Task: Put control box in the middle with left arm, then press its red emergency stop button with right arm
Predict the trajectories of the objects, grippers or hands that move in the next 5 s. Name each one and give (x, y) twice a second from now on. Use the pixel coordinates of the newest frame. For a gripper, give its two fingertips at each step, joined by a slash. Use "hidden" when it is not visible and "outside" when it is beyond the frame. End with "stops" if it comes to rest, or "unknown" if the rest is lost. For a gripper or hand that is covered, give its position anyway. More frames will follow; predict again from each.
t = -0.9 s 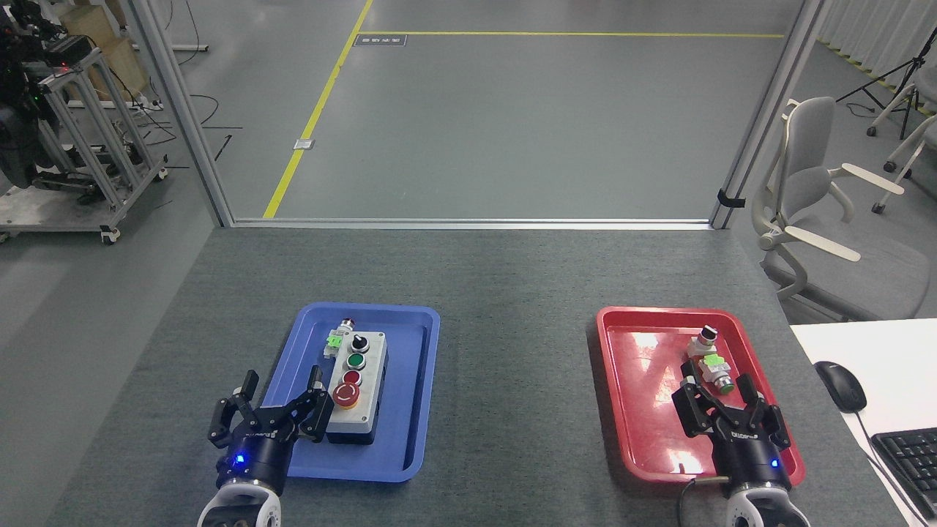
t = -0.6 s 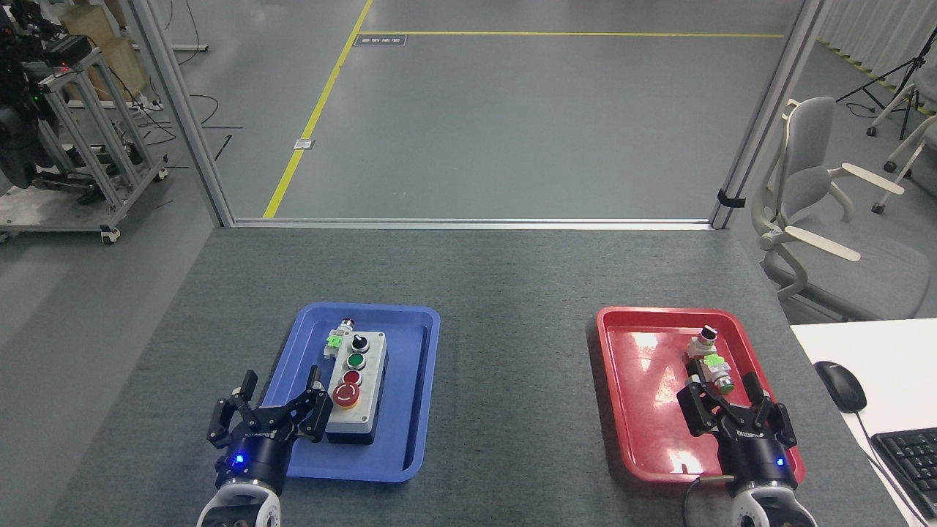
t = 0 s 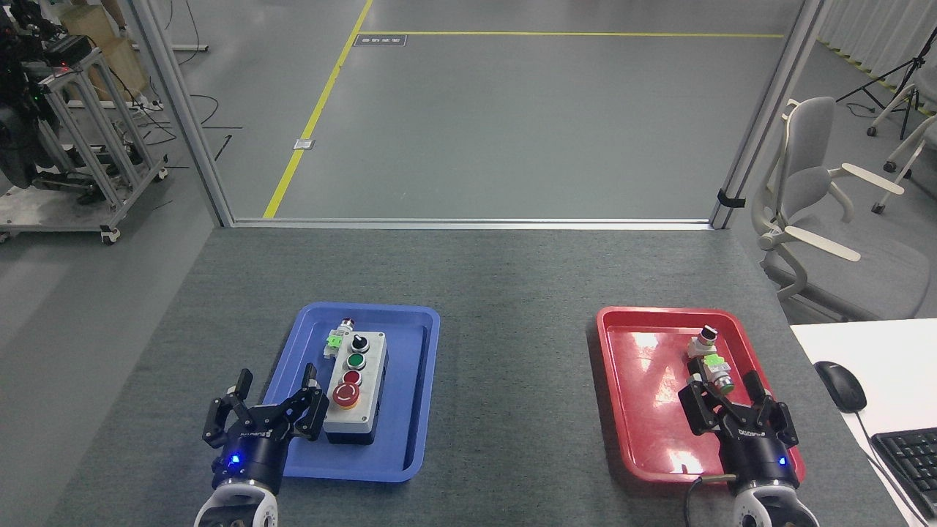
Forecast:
grey control box with buttons: (356, 385) (356, 385) (356, 385) (356, 385) (356, 385) (356, 385) (356, 385) (358, 382) (370, 364) (473, 339) (538, 381)
robot's left gripper: (245, 370)/(304, 363) (242, 361)/(301, 354) (286, 368)/(343, 369) (316, 373)/(376, 380) (308, 389)/(368, 389) (304, 404)/(363, 402) (311, 409)/(369, 407) (332, 405)/(370, 404) (348, 385)/(371, 385) (457, 355)/(479, 359) (524, 399)/(541, 406)

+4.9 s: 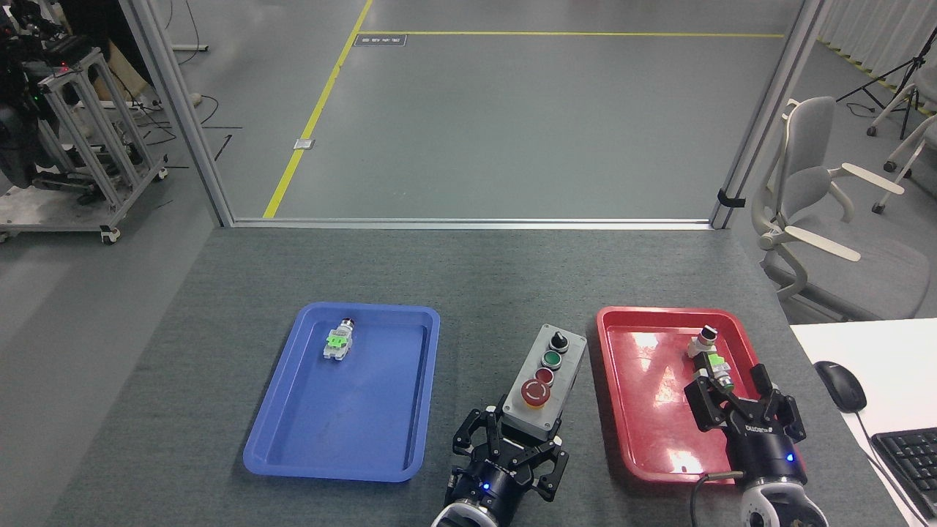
grey control box with buttons: (543, 382) (508, 375) (491, 375) (503, 386) (504, 394) stops
robot's left gripper: (523, 395)/(540, 402) (501, 392)/(501, 392) (485, 393)/(485, 393) (469, 405)/(524, 417) (468, 410)/(525, 419) (419, 414)/(479, 415) (313, 385)/(373, 381) (287, 368)/(345, 373) (259, 349)/(314, 360) (216, 340)/(274, 343) (196, 353)/(257, 348)
robot's right gripper: (752, 363)/(700, 354) (754, 362)/(701, 353) (749, 362)/(698, 355) (750, 363)/(698, 356) (740, 354)/(706, 350) (611, 329)/(611, 329) (511, 370)/(511, 370) (487, 383)/(487, 383) (491, 395)/(491, 395) (507, 389)/(475, 409) (663, 296)/(618, 296)

